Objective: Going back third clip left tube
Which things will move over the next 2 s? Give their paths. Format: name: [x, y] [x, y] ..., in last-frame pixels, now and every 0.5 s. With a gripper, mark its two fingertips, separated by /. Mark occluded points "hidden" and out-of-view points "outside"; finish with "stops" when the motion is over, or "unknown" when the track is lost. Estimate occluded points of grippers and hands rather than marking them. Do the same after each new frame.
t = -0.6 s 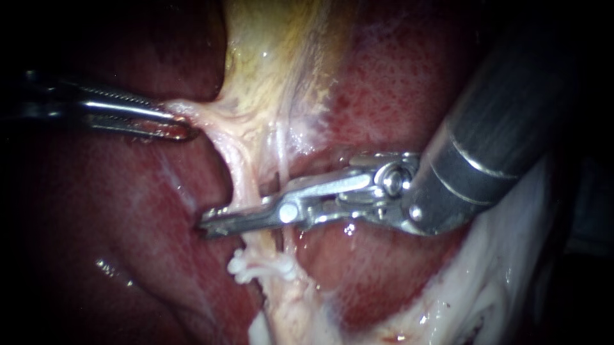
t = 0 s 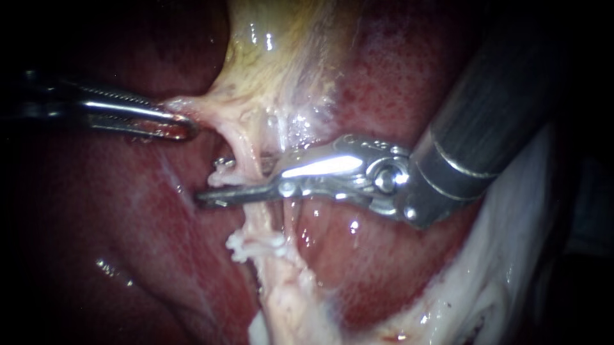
white surgical clip: [240, 177] [245, 185] [242, 187] [242, 187] [255, 186]
left gripper: [195, 121]/[191, 134] [191, 121]/[187, 134] [188, 121]/[184, 134] [190, 121]/[186, 134] [209, 125]/[204, 138]
right gripper: [215, 163]/[198, 198] [262, 156]/[227, 200] [314, 167]/[312, 231] [354, 160]/[356, 227] [366, 161]/[368, 229]

